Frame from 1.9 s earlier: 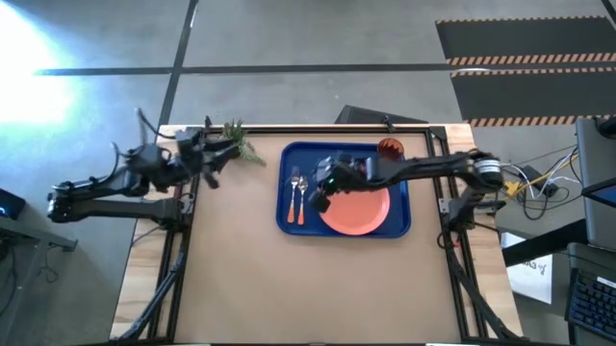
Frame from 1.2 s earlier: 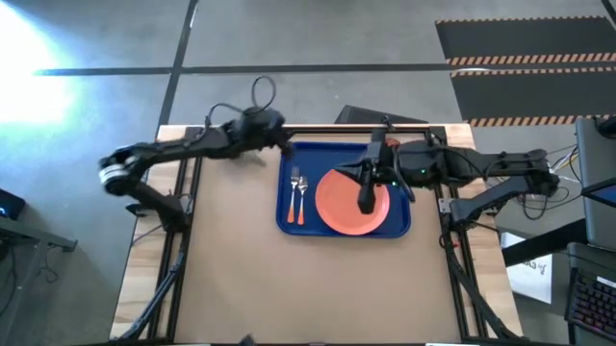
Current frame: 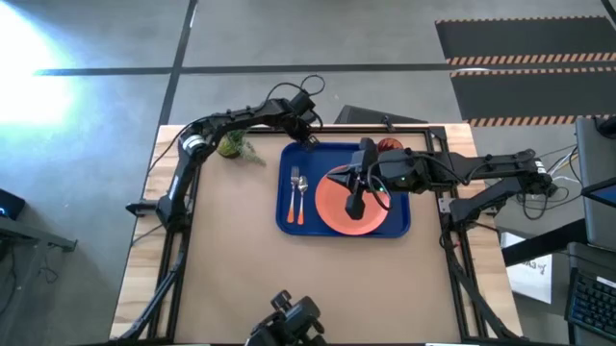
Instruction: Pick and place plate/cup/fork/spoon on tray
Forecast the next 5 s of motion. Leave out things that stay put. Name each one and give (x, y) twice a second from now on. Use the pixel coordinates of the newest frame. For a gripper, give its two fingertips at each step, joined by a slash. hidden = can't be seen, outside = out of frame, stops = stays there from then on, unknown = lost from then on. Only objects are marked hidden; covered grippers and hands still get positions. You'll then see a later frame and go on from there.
blue tray: (344, 190) (344, 190) (351, 201) (353, 208) (353, 209) (353, 209) (353, 209) (353, 209) (351, 210) (342, 217) (333, 225)
orange plate: (352, 200) (352, 200) (360, 211) (362, 217) (362, 217) (362, 217) (362, 217) (362, 217) (360, 219) (350, 228) (341, 237)
red translucent cup: (389, 155) (389, 155) hidden hidden (393, 167) (393, 167) (393, 167) (393, 167) (392, 170) (390, 182) (387, 194)
orange-handled fork: (293, 195) (293, 195) (299, 208) (300, 218) (300, 220) (300, 220) (300, 220) (300, 220) (299, 220) (290, 222) (281, 224)
orange-handled spoon: (302, 200) (302, 200) (308, 214) (311, 223) (311, 224) (311, 224) (311, 224) (311, 224) (309, 224) (299, 227) (289, 230)
robot's left gripper: (307, 135)/(307, 135) (308, 140)/(308, 140) (310, 156)/(310, 156) (307, 165)/(307, 165) (307, 144)/(307, 144) (286, 135)/(286, 135) (274, 140)/(274, 140) (275, 139)/(275, 139) (275, 139)/(275, 139) (275, 138)/(275, 138) (278, 130)/(278, 130)
robot's right gripper: (330, 174)/(330, 174) (329, 173)/(329, 173) (329, 173)/(329, 173) (332, 173)/(332, 173) (398, 162)/(399, 162) (401, 223)/(401, 223) (404, 249)/(404, 249) (395, 244)/(395, 244) (391, 255)/(392, 255) (371, 268)/(371, 268) (377, 270)/(378, 270)

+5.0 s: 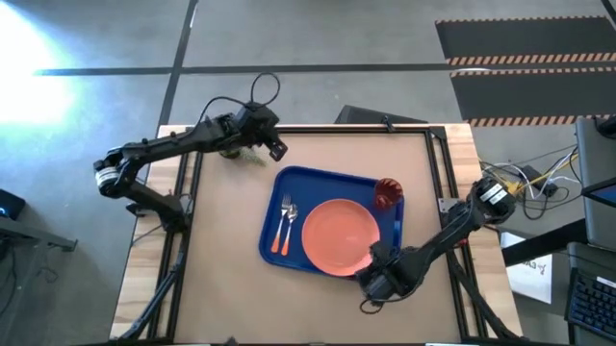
blue tray: (333, 225) (333, 225) (333, 225) (334, 229) (336, 234) (337, 239) (339, 241) (341, 242) (341, 242) (331, 240) (321, 237)
orange plate: (341, 237) (341, 237) (341, 237) (343, 241) (345, 246) (348, 250) (350, 253) (351, 255) (351, 255) (341, 252) (331, 249)
red translucent cup: (387, 194) (387, 194) (387, 194) (387, 196) (387, 198) (387, 200) (389, 202) (390, 203) (390, 203) (378, 199) (367, 195)
orange-handled fork: (281, 224) (281, 224) (281, 224) (282, 230) (284, 239) (285, 246) (287, 251) (288, 254) (288, 254) (278, 251) (269, 249)
orange-handled spoon: (289, 230) (289, 230) (289, 230) (291, 236) (293, 244) (295, 252) (297, 256) (298, 259) (298, 259) (288, 256) (278, 253)
robot's left gripper: (278, 130)/(278, 130) (298, 151)/(298, 151) (302, 154)/(302, 154) (299, 157)/(299, 157) (290, 170)/(290, 170) (288, 185)/(288, 185) (285, 176)/(285, 176) (277, 153)/(277, 153) (261, 151)/(261, 151) stops
robot's right gripper: (377, 270)/(378, 270) (377, 217)/(377, 217) (376, 211)/(376, 211) (373, 215)/(373, 215) (372, 215)/(372, 215) (372, 216)/(373, 216) (392, 220)/(392, 220) (418, 250)/(418, 250) (413, 260)/(414, 260) (404, 265)/(404, 265) (390, 250)/(390, 250)

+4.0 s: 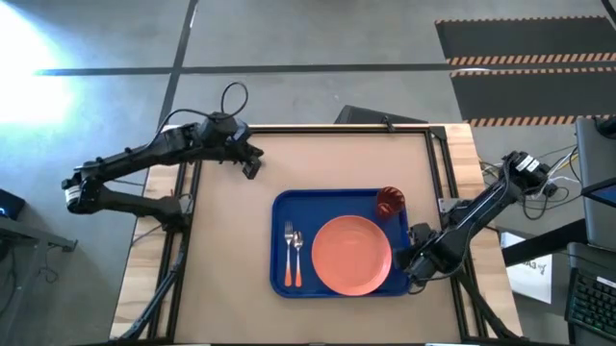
blue tray: (341, 242) (331, 240) (321, 237) (314, 235) stops
orange plate: (351, 255) (341, 252) (331, 249) (325, 247) stops
red translucent cup: (390, 203) (378, 199) (367, 195) (359, 193) stops
orange-handled fork: (288, 254) (278, 251) (269, 249) (262, 247) stops
orange-handled spoon: (298, 259) (288, 256) (278, 253) (272, 252) stops
robot's left gripper: (261, 151)/(261, 151) (261, 153)/(261, 153) (261, 153)/(261, 153) (261, 153)/(261, 153) (261, 153)/(261, 153) (233, 136)/(233, 136) (189, 149)/(189, 149) (187, 177)/(187, 177) (188, 190)/(188, 190) (204, 195)/(204, 195) (226, 189)/(226, 189)
robot's right gripper: (413, 260)/(414, 260) (404, 265)/(404, 265) (390, 250)/(390, 250) (384, 247)/(384, 247) (382, 248)/(382, 248) (396, 210)/(396, 210) (404, 166)/(404, 166) (424, 187)/(424, 187) (422, 222)/(421, 222) (432, 214)/(432, 214) (433, 213)/(433, 213)

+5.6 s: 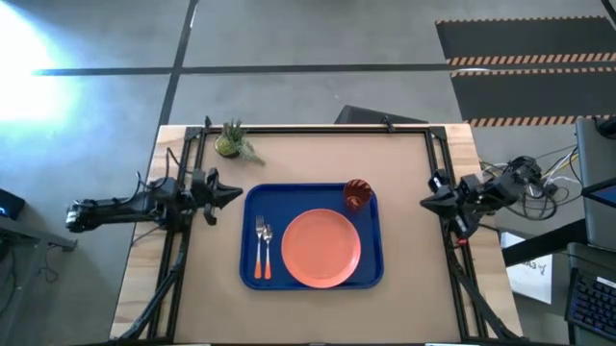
robot's left gripper: (242, 191)/(242, 191) (242, 204)/(242, 204) (240, 206)/(240, 206) (240, 206)/(240, 206) (240, 206)/(240, 206) (240, 206)/(240, 206) (240, 206)/(240, 206) (240, 206)/(240, 206) (241, 207)/(241, 207) (241, 210)/(241, 210) (237, 214)/(237, 214)
robot's right gripper: (415, 209)/(415, 208) (413, 205)/(413, 205) (419, 176)/(419, 176) (433, 168)/(433, 168) (408, 215)/(408, 215) (384, 200)/(384, 200) (382, 178)/(382, 178) (379, 192)/(379, 192) (380, 197)/(380, 197) (380, 192)/(380, 192) (385, 197)/(385, 197)

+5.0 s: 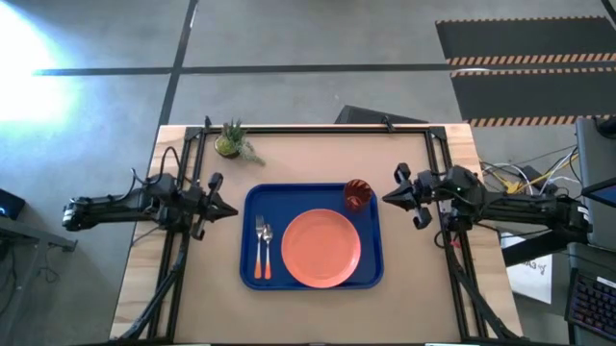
robot's right gripper: (385, 197)/(385, 197) (388, 199)/(388, 199) (399, 194)/(399, 194) (392, 206)/(391, 206) (400, 208)/(400, 208) (394, 211)/(394, 210) (392, 212)/(392, 212) (392, 211)/(392, 211) (391, 211)/(391, 210) (390, 203)/(390, 203) (388, 198)/(388, 198)

